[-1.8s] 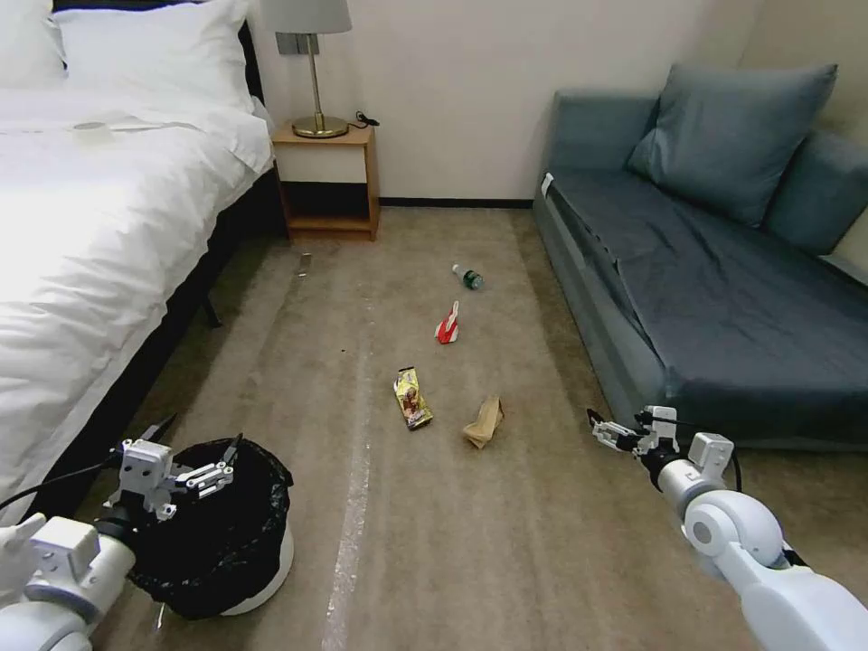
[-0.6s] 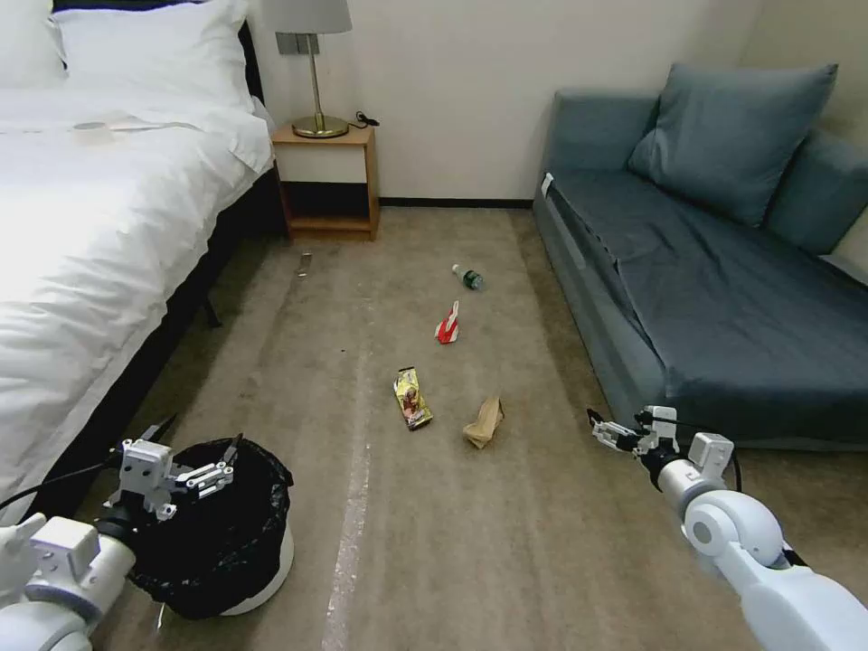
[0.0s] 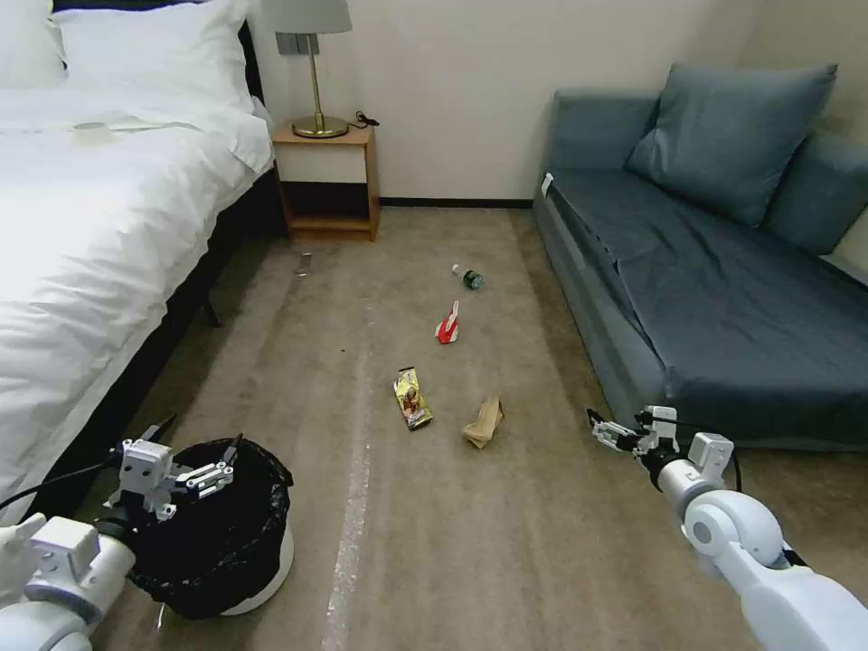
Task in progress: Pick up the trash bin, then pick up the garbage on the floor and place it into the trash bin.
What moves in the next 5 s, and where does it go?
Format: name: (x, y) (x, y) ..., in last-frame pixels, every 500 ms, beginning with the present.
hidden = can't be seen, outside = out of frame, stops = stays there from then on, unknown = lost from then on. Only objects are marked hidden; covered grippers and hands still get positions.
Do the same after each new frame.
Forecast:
trash bin with black liner: (208, 528) (208, 528) (208, 528) (208, 528) (208, 528) (208, 528) (208, 528) (208, 528) (207, 526) (206, 524) (199, 495)
robot's left gripper: (199, 440) (199, 440) (194, 436) (147, 399) (153, 359) (147, 400) (120, 461) (132, 504) (138, 521) (143, 518) (138, 492)
robot's right gripper: (617, 419) (617, 419) (617, 418) (582, 380) (629, 386) (616, 409) (616, 414) (601, 424) (584, 421) (581, 425) (576, 423)

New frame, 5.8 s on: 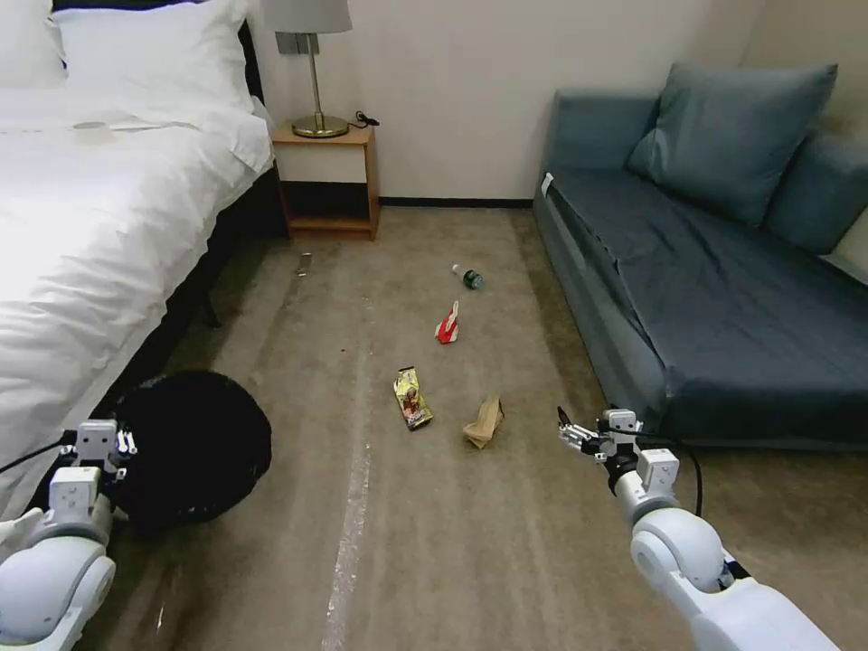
trash bin with black liner: (187, 449) (192, 429) (197, 408) (200, 396) (201, 396) (203, 395) (205, 396) (206, 398) (206, 400) (203, 401) (200, 407)
crumpled brown paper bag: (484, 423) (484, 423) (484, 423) (485, 425) (486, 434) (489, 454) (492, 478) (497, 509) (502, 545) (505, 559) (506, 566)
yellow snack wrapper: (412, 399) (412, 399) (412, 399) (412, 400) (412, 409) (411, 426) (411, 448) (411, 475) (411, 506) (412, 519) (412, 525)
robot's left gripper: (114, 428) (119, 382) (125, 361) (131, 360) stops
robot's right gripper: (590, 415) (581, 408) (575, 405) (574, 401) (573, 404) (567, 405) (563, 407) (562, 411) (558, 416) (557, 431) (550, 486)

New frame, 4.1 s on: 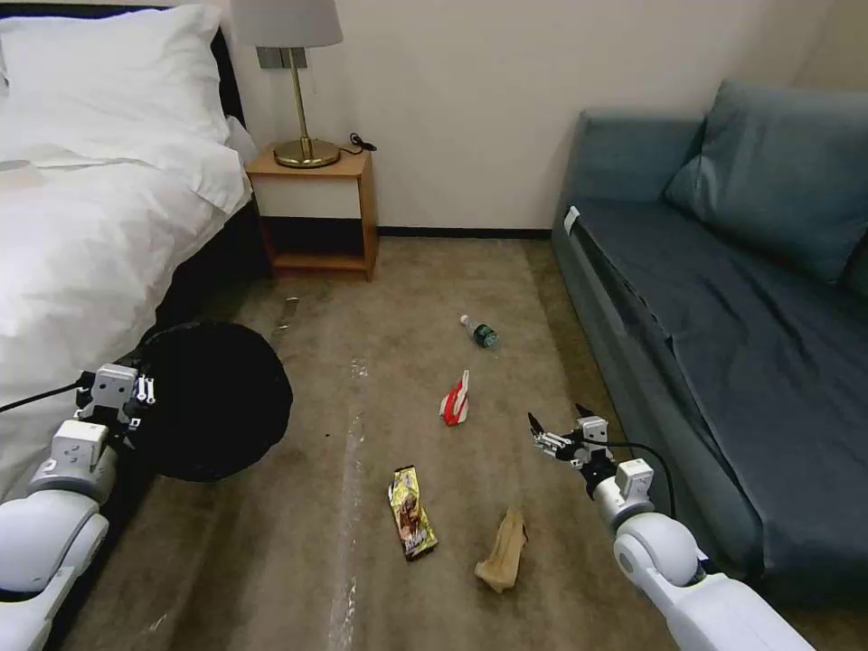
trash bin with black liner: (206, 400) (202, 402) (201, 410) (205, 429) (201, 437) (198, 446) (195, 450) (196, 453) (211, 450) (235, 442) (249, 442)
crumpled brown paper bag: (503, 552) (505, 560) (506, 566) (506, 566) (505, 566) (505, 567) (513, 572) (522, 566) (493, 516) (442, 442) (334, 437)
robot's left gripper: (139, 364) (132, 364) (137, 363) (140, 386) (136, 396) (130, 408) (128, 406) (126, 409) (132, 412) (168, 403) (185, 411)
robot's right gripper: (558, 417) (557, 431) (549, 491) (547, 554) (534, 560) (524, 553) (514, 547) (517, 547) (514, 479) (438, 411) (340, 390)

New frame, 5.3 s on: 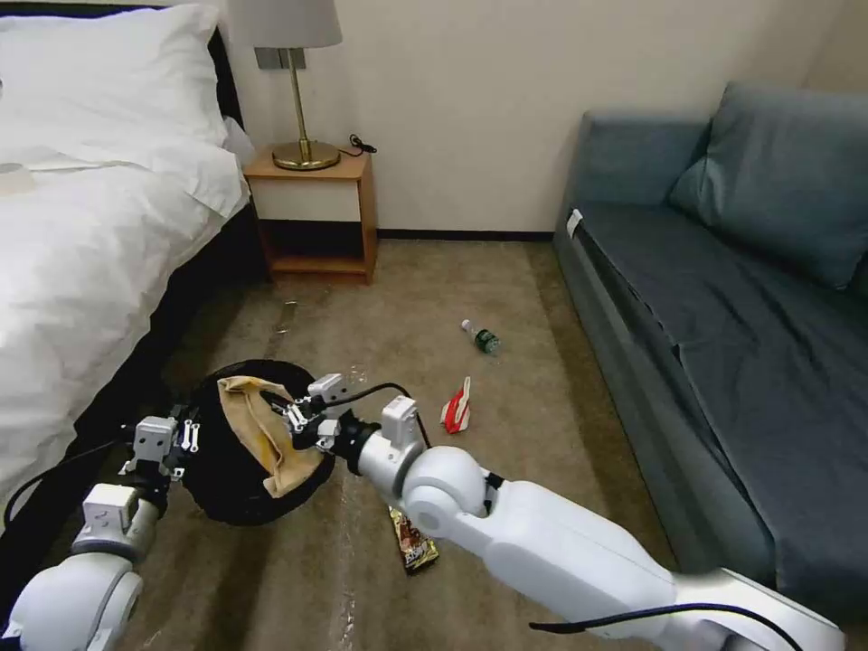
crumpled brown paper bag: (270, 434) (279, 426) (275, 448) (271, 447) (266, 447) (264, 449) stops
yellow snack wrapper: (412, 525) (412, 525) (412, 525) (412, 525) (412, 525) (412, 525) (412, 525) (412, 525) (411, 524) (405, 523) (394, 520)
robot's right gripper: (287, 398) (281, 396) (288, 397) (396, 412) (452, 474) (431, 523) (426, 544) (425, 554) (421, 558) stops

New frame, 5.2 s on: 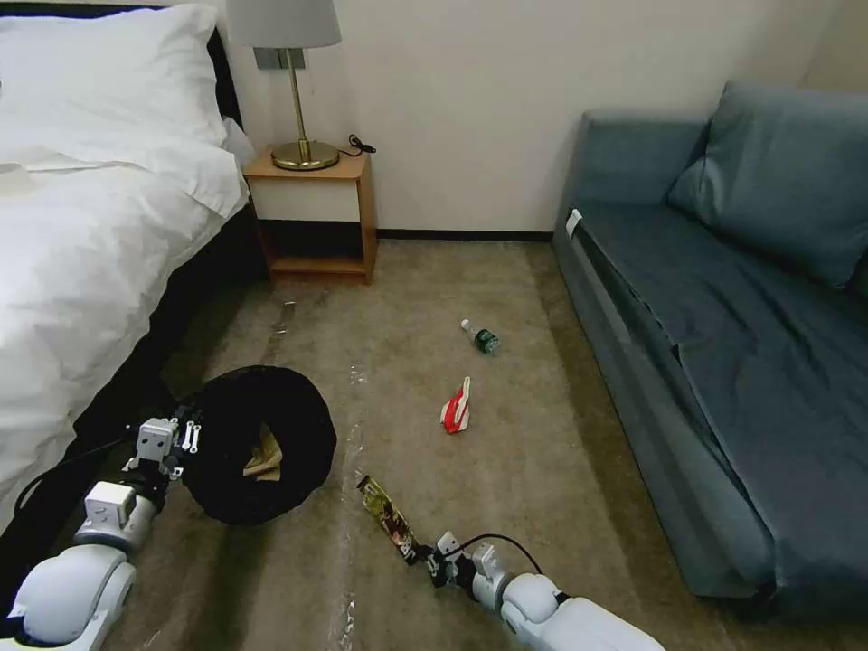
trash bin with black liner: (258, 445) (262, 448) (271, 449) (283, 451) (296, 454) (295, 456) (292, 456) (276, 447) (252, 434) (242, 437) (236, 444)
crumpled brown paper bag: (263, 454) (269, 458) (277, 458) (290, 460) (304, 462) (302, 463) (298, 462) (284, 456) (260, 446) (251, 447) (245, 452)
yellow snack wrapper: (389, 519) (419, 466) (407, 397) (367, 399) (323, 420) (318, 457) (313, 485) (304, 473) (282, 459) (272, 461) (266, 468)
robot's left gripper: (194, 409) (199, 412) (207, 414) (228, 418) (239, 420) (238, 422) (232, 422) (211, 423) (179, 414) (159, 416) (158, 421)
robot's right gripper: (419, 553) (453, 498) (464, 427) (402, 422) (364, 455) (329, 466) (377, 460) (463, 420) (540, 427) (589, 445) (592, 450)

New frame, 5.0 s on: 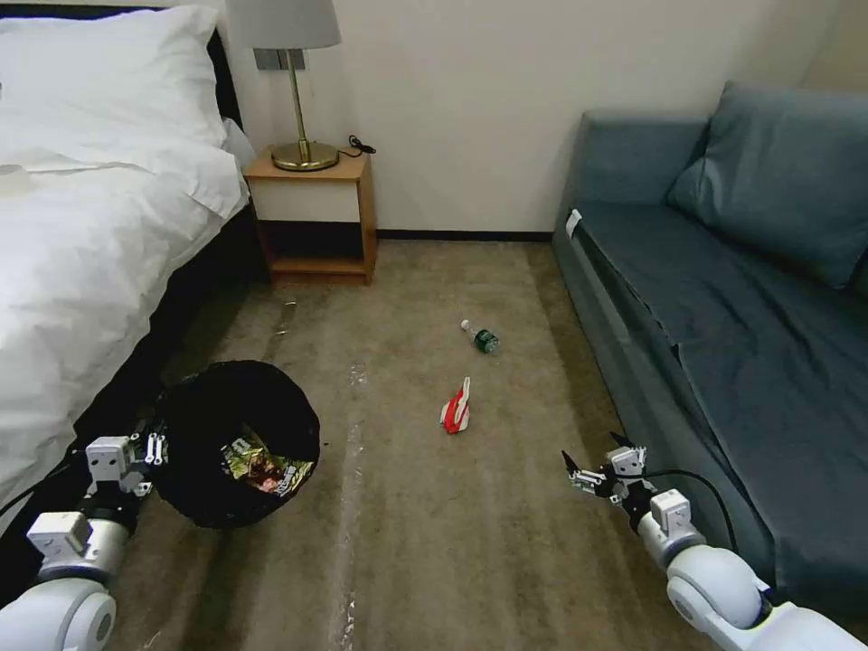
trash bin with black liner: (236, 444) (237, 448) (238, 449) (234, 451) (232, 455) (229, 458) (230, 458) (230, 459) (229, 462) (226, 463) (221, 461)
crumpled brown paper bag: (245, 452) (245, 456) (246, 457) (241, 459) (240, 461) (239, 462) (239, 462) (238, 462) stops
yellow snack wrapper: (266, 468) (265, 472) (266, 474) (263, 475) (262, 478) (260, 481) (260, 481) (260, 481) (258, 484) stops
robot's left gripper: (158, 421) (156, 425) (161, 426) (156, 428) (155, 429) (152, 433) (153, 432) (152, 433) (152, 437) stops
robot's right gripper: (592, 450) (590, 453) (588, 454) (583, 456) (581, 459) (578, 462) (572, 459) (571, 459) (567, 461) (564, 464) (557, 458)

